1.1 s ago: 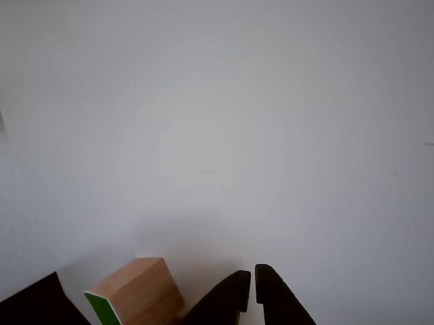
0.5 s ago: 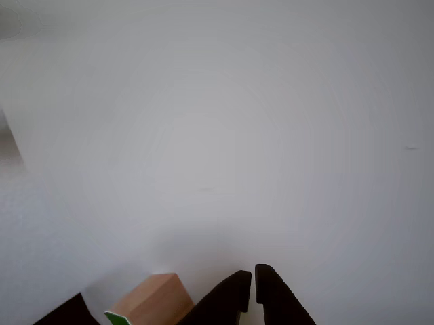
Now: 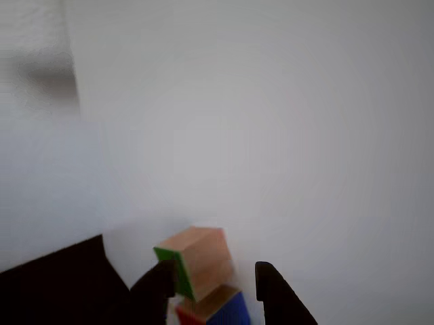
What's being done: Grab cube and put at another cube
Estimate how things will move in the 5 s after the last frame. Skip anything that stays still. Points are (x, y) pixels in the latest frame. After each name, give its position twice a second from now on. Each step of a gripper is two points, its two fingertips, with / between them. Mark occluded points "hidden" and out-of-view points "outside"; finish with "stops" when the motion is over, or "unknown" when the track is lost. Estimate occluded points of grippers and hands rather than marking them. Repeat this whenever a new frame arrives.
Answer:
wooden cube with green top: (194, 261) (188, 219) (181, 195) (173, 243) (173, 263) (178, 264) (184, 265) stops
black gripper: (172, 261)/(260, 263) (129, 264)/(260, 262) (93, 267)/(261, 261) (86, 271)/(261, 261) (86, 274)/(261, 261) (92, 276)/(261, 261) (98, 278)/(261, 261) stops

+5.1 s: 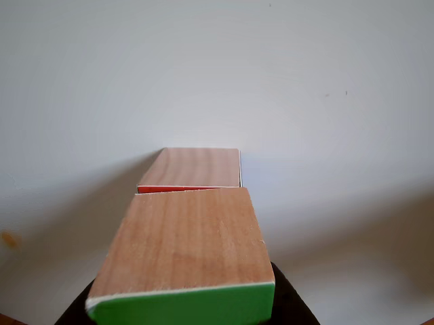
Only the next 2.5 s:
wooden cube with green top: (184, 266) (184, 260) (231, 224) (307, 217) hidden hidden
black gripper: (99, 278)/(261, 261) (91, 277)/(262, 261) (109, 263)/(261, 260) (152, 262)/(260, 262) (247, 272)/(258, 265) (247, 272)/(258, 265)

